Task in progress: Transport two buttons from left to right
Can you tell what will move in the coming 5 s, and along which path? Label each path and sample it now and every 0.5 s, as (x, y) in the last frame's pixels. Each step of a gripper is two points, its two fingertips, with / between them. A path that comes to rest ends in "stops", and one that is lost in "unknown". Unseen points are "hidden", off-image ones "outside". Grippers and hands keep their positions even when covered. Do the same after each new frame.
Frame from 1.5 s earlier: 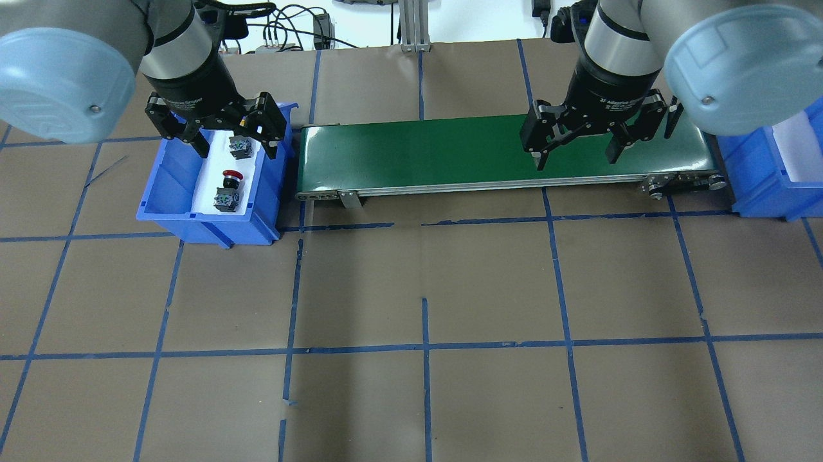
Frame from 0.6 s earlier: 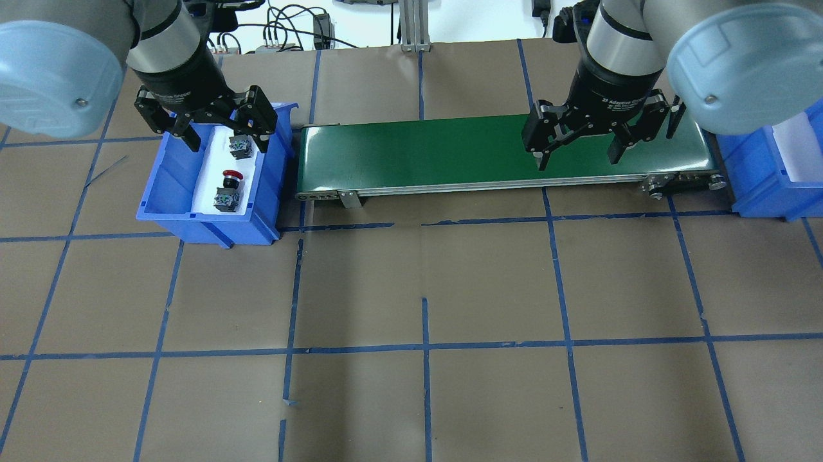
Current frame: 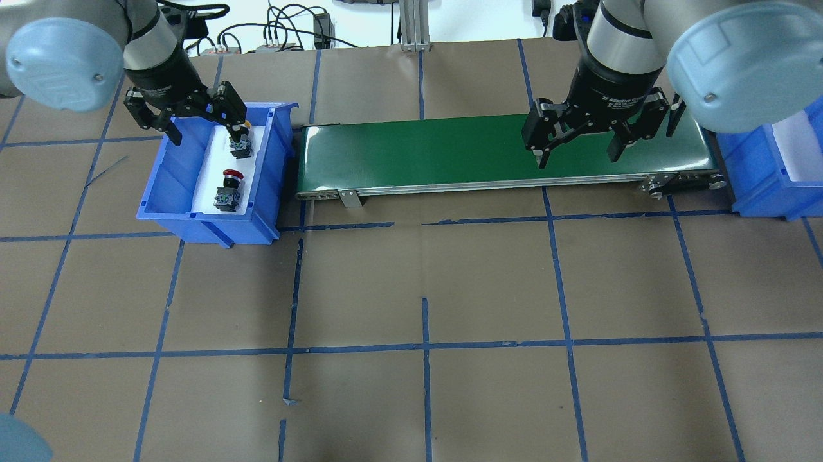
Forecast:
red-capped push button: (229, 190) (229, 190) (229, 190) (227, 186) (218, 170) (246, 132) (318, 131) (351, 150) (358, 153) (366, 153) (373, 152)
robot's left gripper: (183, 142)/(237, 139) (189, 152)/(236, 149) (207, 184)/(250, 181) (217, 196)/(252, 194) (215, 178)/(234, 177) (228, 133)/(249, 132) (312, 132)/(332, 130) (345, 154)/(364, 154) (350, 158)/(369, 157) (333, 138)/(377, 137) (253, 100)/(303, 100)

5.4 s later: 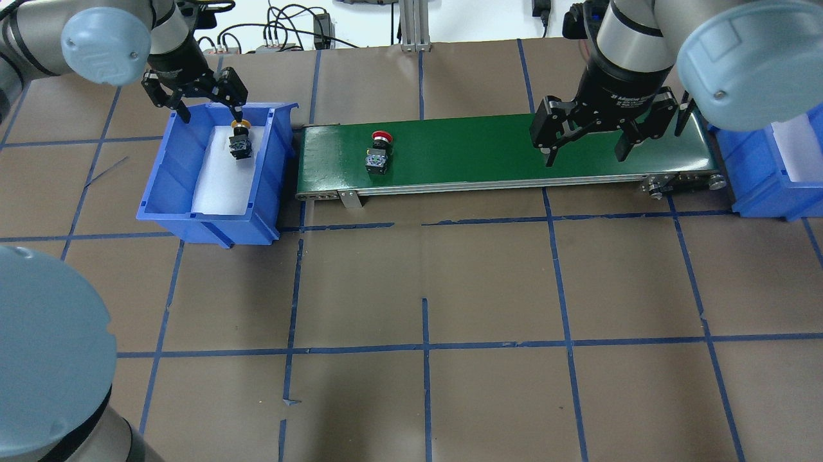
red-capped push button: (378, 151) (384, 151) (392, 151) (399, 150) (405, 150) (413, 150) (419, 149) (427, 149) (435, 149) (441, 148) (448, 148)
yellow-capped push button: (240, 139) (240, 139) (240, 139) (240, 138) (236, 135) (221, 117) (276, 117) (323, 135) (334, 146) (340, 147) (345, 149)
robot's left gripper: (192, 121)/(239, 119) (206, 153)/(248, 150) (213, 147)/(253, 145) (220, 144)/(258, 142) (229, 142)/(249, 141) (210, 122)/(230, 121) (267, 121)/(289, 120) (317, 140)/(337, 141) (326, 151)/(346, 152) (316, 147)/(347, 149) (295, 120)/(346, 123)
robot's right gripper: (550, 161)/(616, 157) (555, 161)/(621, 156) (565, 158)/(632, 155) stops

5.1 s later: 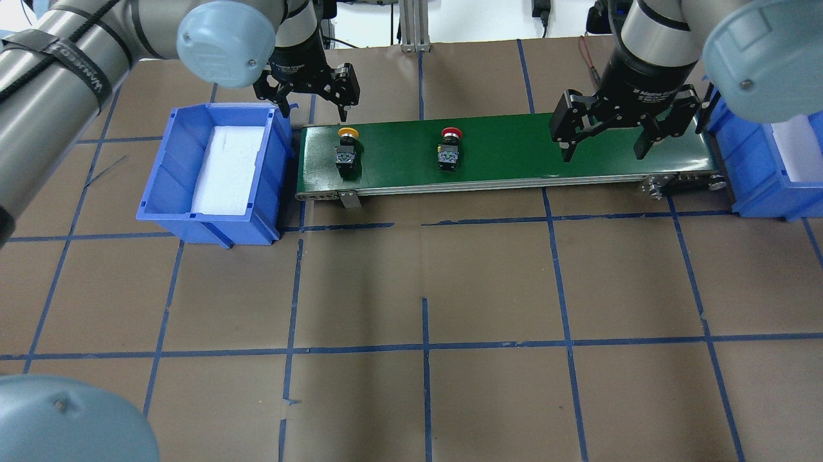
red-capped push button: (449, 148) (456, 148) (462, 147) (470, 146) (477, 146) (483, 146) (491, 146) (497, 145) (504, 145) (510, 145) (518, 145)
yellow-capped push button: (346, 149) (353, 148) (359, 148) (366, 148) (374, 146) (380, 146) (387, 146) (394, 146) (400, 146) (407, 145) (414, 145)
robot's left gripper: (290, 115)/(342, 117) (260, 123)/(320, 125) (244, 158)/(305, 160) (238, 161)/(300, 164) (237, 161)/(299, 165) (238, 162)/(300, 166) (238, 164)/(300, 168) (239, 168)/(300, 171) (239, 168)/(300, 172) (232, 166)/(294, 169) (232, 166)/(294, 167)
robot's right gripper: (568, 156)/(635, 154) (566, 155)/(632, 152) (566, 155)/(633, 153) (566, 155)/(633, 153) (566, 155)/(633, 153) (566, 155)/(633, 152) (566, 156)/(632, 153) (555, 142)/(616, 139) (535, 133)/(588, 131) (521, 125)/(570, 124) (515, 135)/(562, 136)

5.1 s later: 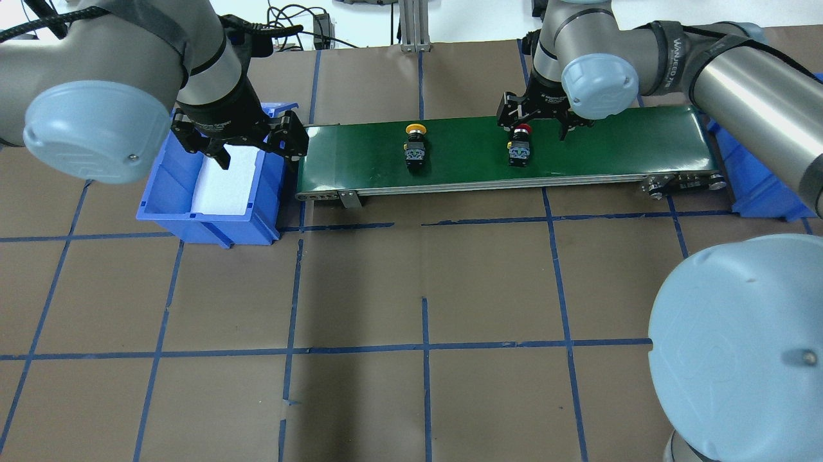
red-capped push button: (519, 145) (525, 144) (532, 144) (547, 131) (564, 114) (585, 97) (699, 57) (800, 62) (813, 87) (809, 100) (803, 114)
yellow-capped push button: (415, 145) (421, 145) (428, 144) (434, 143) (440, 143) (447, 142) (454, 142) (460, 142) (467, 141) (473, 141) (480, 141)
robot's right gripper: (513, 137)/(560, 137) (506, 138)/(552, 140) (510, 144)/(555, 145) (523, 161)/(561, 160) (541, 153)/(562, 151) (575, 111)/(597, 108) (693, 78)/(717, 72) (804, 84)/outside (815, 105)/outside (813, 117)/outside (808, 130)/outside

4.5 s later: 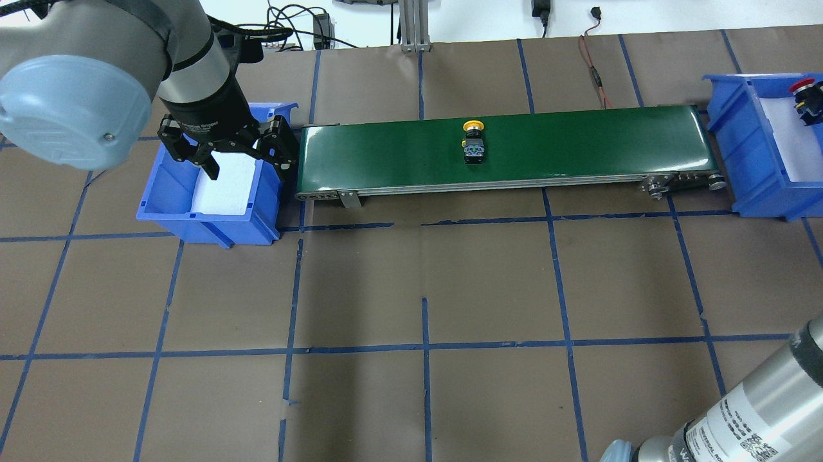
red-capped push button: (809, 101) (802, 115) (795, 129) (790, 140) (790, 140) (790, 140) hidden hidden hidden hidden hidden
yellow-capped push button: (473, 141) (480, 141) (487, 141) (494, 141) (501, 140) (508, 140) (514, 140) (520, 140) (527, 140) (535, 137) (551, 120)
robot's right gripper: (812, 119)/outside (807, 131)/outside (801, 136)/(821, 131) (802, 128)/outside (796, 101)/outside (665, 108)/(713, 98) (558, 126)/(607, 115) (516, 139)/(562, 130) (503, 143)/(545, 137) (522, 147)/(551, 145) (538, 131)/(559, 128)

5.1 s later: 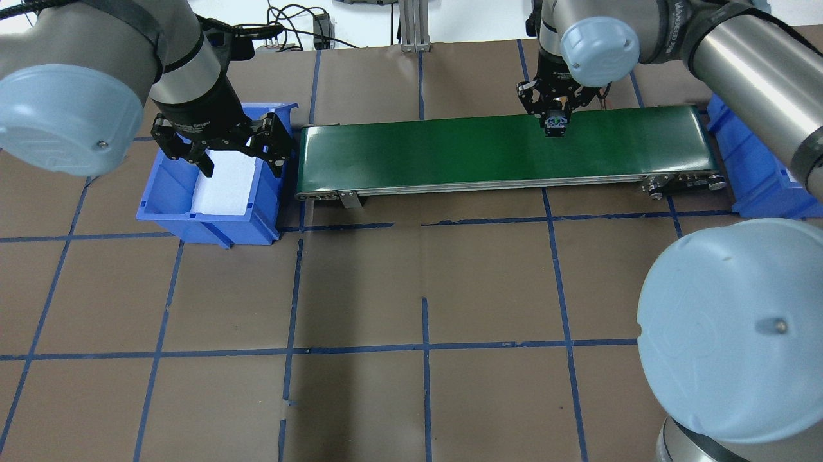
yellow-capped push button: (554, 117) (654, 83) (756, 76) (803, 96) (796, 118) hidden hidden hidden hidden hidden hidden
robot's left gripper: (216, 172)/(278, 172) (215, 173)/(278, 173) (215, 173)/(278, 173) (215, 173)/(278, 173) (215, 173)/(278, 173) (216, 162)/(279, 161) stops
robot's right gripper: (546, 123)/(567, 120) (642, 85)/(664, 79) (754, 74)/(778, 67) (797, 104)/(820, 100) (783, 122)/(803, 119) (779, 124)/(802, 121) (775, 120)/(817, 114) (766, 97)/(811, 89) (676, 84)/(725, 72) (588, 111)/(648, 95) (571, 144)/(635, 130)

